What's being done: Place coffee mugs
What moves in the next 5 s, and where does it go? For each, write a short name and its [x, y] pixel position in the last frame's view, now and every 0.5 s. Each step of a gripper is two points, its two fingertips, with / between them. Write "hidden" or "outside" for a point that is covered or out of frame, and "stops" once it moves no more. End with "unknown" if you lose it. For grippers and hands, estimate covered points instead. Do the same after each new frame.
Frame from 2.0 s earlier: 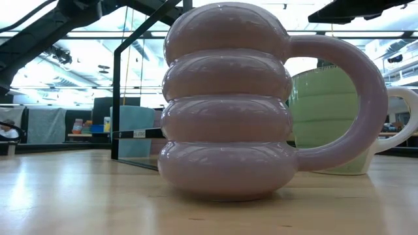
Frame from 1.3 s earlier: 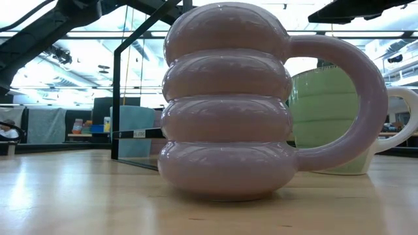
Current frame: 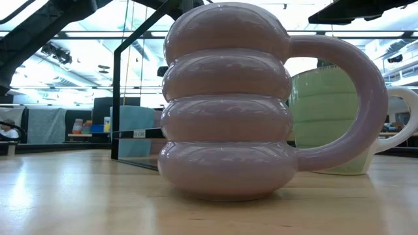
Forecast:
robot's left gripper: [191, 112]/[184, 111] [189, 113]/[180, 112] [188, 117]/[180, 117] [186, 117]/[185, 117] [189, 117]/[188, 117] [190, 117]/[190, 117] [191, 109]/[191, 109] [203, 88]/[204, 87] [217, 76]/[218, 75] [224, 65]/[224, 64] [219, 82]/[220, 81]

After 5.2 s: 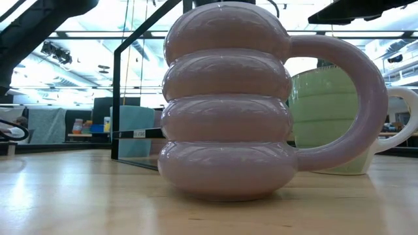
robot's left gripper: [223, 84]/[224, 83] [229, 85]/[230, 84] [233, 84]/[234, 83] [240, 82]/[243, 78] [233, 71]/[235, 67] [244, 77]/[245, 74] [241, 69]/[241, 66] [213, 57]/[214, 53] [208, 69]/[209, 67] [202, 73]/[203, 72] [200, 75]/[202, 74]
robot's right gripper: [317, 16]/[308, 20] [317, 16]/[308, 20] [317, 16]/[308, 20] [319, 21]/[310, 25] [318, 19]/[309, 23] [319, 25]/[310, 29] [314, 21]/[307, 25] outside [283, 18]/[282, 26] [255, 38]/[256, 45] [241, 39]/[242, 47]

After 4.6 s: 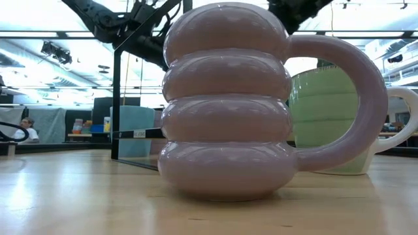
robot's left gripper: [200, 74]/[202, 73] [201, 75]/[202, 73] [206, 83]/[207, 82] [211, 83]/[214, 82] [217, 83]/[219, 83] [219, 86]/[220, 87] [220, 86]/[221, 87] [215, 84]/[216, 85] [220, 88]/[223, 89] [224, 90]/[226, 91] [221, 92]/[223, 94]
robot's right gripper: [249, 38]/[251, 45] [242, 38]/[242, 46] [248, 51]/[244, 54] [261, 68]/[255, 64] [265, 81]/[258, 72] [261, 82]/[255, 73] [259, 84]/[254, 74] [259, 74]/[253, 64] [264, 76]/[258, 67] [264, 83]/[258, 74] [262, 85]/[257, 75]

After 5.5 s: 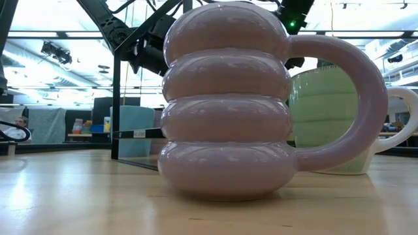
smooth mauve mug: [168, 132] [168, 132] [168, 132] [168, 132] [168, 132] [165, 132] [142, 131] [159, 102] [174, 75] [180, 66] hidden
robot's left gripper: [220, 92]/[222, 95] [205, 92]/[207, 93] [174, 99]/[175, 99] [166, 111]/[169, 112] [159, 121]/[162, 121] [150, 123]/[153, 124] [148, 133]/[149, 133] [160, 113]/[161, 113] [182, 74]/[182, 73] [197, 66]/[197, 65] [205, 75]/[206, 74]
robot's right gripper: [262, 84]/[258, 74] [269, 76]/[267, 68] [277, 73]/[277, 63] [282, 52]/[280, 45] [284, 48]/[280, 41] [284, 47]/[280, 42] [284, 47]/[280, 42] [287, 47]/[282, 42] [288, 38]/[284, 37] [287, 30]/[283, 28] [296, 45]/[289, 42]

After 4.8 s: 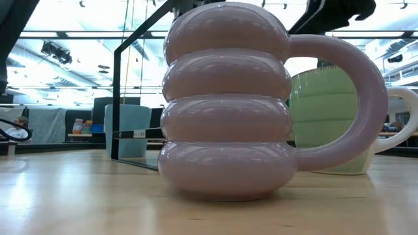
robot's left gripper: [200, 75]/[201, 74] [209, 79]/[210, 78] [211, 91]/[212, 90] [211, 96]/[212, 95] [213, 105]/[213, 104] [215, 105]/[215, 104] [211, 111]/[212, 111] [215, 114]/[218, 112] [217, 114]/[221, 112] [219, 113]/[223, 112] [215, 92]/[219, 89]
robot's right gripper: [293, 36]/[287, 34] [301, 37]/[293, 36] [307, 43]/[297, 42] [310, 40]/[299, 39] stops

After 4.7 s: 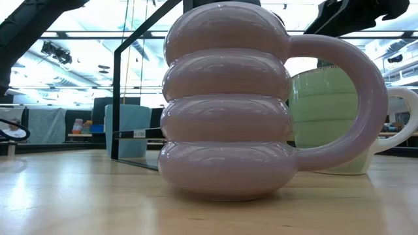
green mug with white handle: [345, 119] [345, 119] [345, 119] [345, 119] [345, 119] [345, 119] [345, 119] [344, 119] [333, 108] [304, 86] [291, 94]
robot's left gripper: [218, 108]/[222, 106] [211, 84]/[213, 81] [227, 64]/[227, 61] [218, 54]/[219, 52] [200, 51]/[200, 51] [198, 45]/[199, 44] [199, 37]/[200, 36] [195, 28]/[195, 26] [192, 26]/[192, 24] [192, 26]/[192, 24] [188, 35]/[187, 33]
robot's right gripper: [311, 39]/[299, 40] [315, 38]/[301, 40] [325, 33]/[306, 40] [333, 32]/[310, 40] [350, 36]/[329, 56] [398, 59]/[380, 80] [409, 99]/[390, 110] [383, 109]/[376, 114] [385, 95]/[382, 98] [332, 74]/[334, 77] [308, 85]/[310, 87]

